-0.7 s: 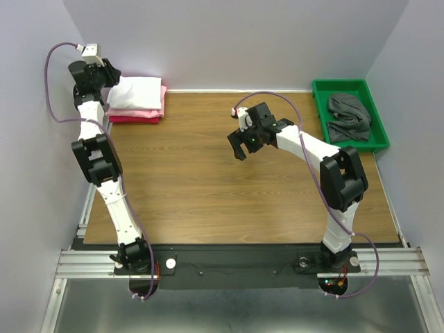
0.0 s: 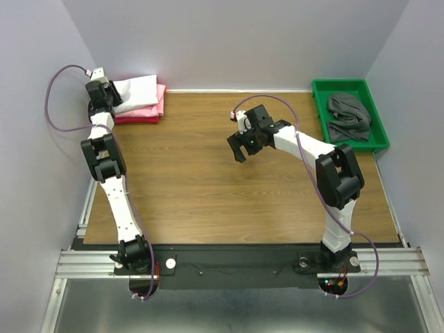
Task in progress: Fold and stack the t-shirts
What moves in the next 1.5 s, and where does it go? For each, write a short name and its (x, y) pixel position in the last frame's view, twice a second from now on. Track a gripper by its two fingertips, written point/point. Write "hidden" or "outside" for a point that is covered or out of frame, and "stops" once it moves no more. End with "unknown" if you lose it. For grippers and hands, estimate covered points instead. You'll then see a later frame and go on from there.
robot's left gripper: (111, 98)/(118, 95) (97, 86)/(112, 84) (78, 49)/(104, 53) (161, 117)/(180, 127)
robot's right gripper: (236, 159)/(252, 148) (237, 158)/(253, 147) (246, 152)/(263, 140) (274, 153)/(293, 147)

